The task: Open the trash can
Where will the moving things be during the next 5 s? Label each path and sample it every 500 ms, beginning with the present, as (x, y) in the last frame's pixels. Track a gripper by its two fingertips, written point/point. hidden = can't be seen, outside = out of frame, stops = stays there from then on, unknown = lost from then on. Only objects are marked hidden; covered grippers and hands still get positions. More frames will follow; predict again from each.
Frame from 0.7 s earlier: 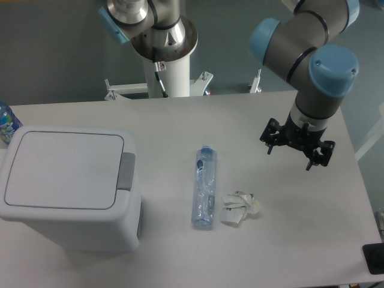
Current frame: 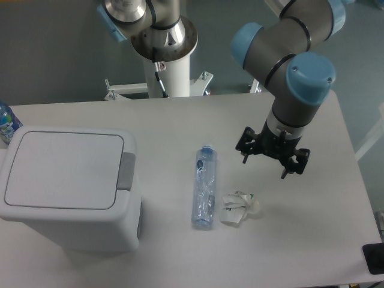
white trash can lid: (64, 170) (64, 170) (64, 170) (64, 170) (64, 170) (64, 170) (63, 170) (44, 162) (5, 146) stops
gripper: (283, 174)/(248, 159) (269, 171)/(229, 165) (218, 173)/(174, 163) (189, 184)/(144, 172) (180, 188)/(136, 176) (175, 189)/(132, 179) (176, 188)/(131, 179) (176, 188)/(132, 180) (175, 188)/(131, 180) (229, 181)/(185, 178) (296, 169)/(256, 166)

